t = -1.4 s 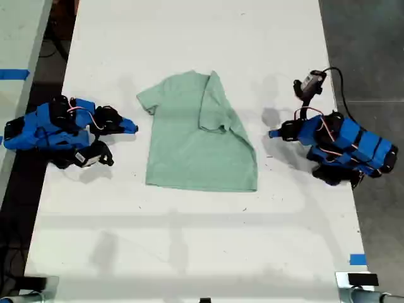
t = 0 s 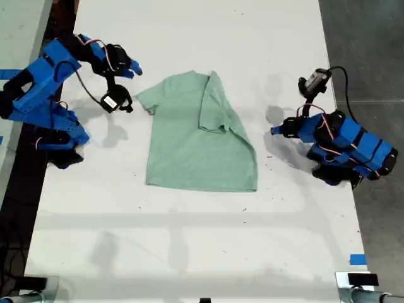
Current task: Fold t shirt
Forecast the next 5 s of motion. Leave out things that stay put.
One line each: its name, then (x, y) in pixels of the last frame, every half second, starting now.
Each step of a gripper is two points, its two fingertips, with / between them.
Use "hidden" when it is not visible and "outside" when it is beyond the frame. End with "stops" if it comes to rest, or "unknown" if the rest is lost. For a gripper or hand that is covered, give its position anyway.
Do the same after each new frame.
robot's left gripper: (137, 74)/(140, 73) (143, 94)/(149, 93) (142, 97)/(143, 97) (152, 86)/(152, 86) (195, 113)/(195, 113) (193, 127)/(201, 128) (155, 86)/(156, 86) (138, 108)/(138, 108) stops

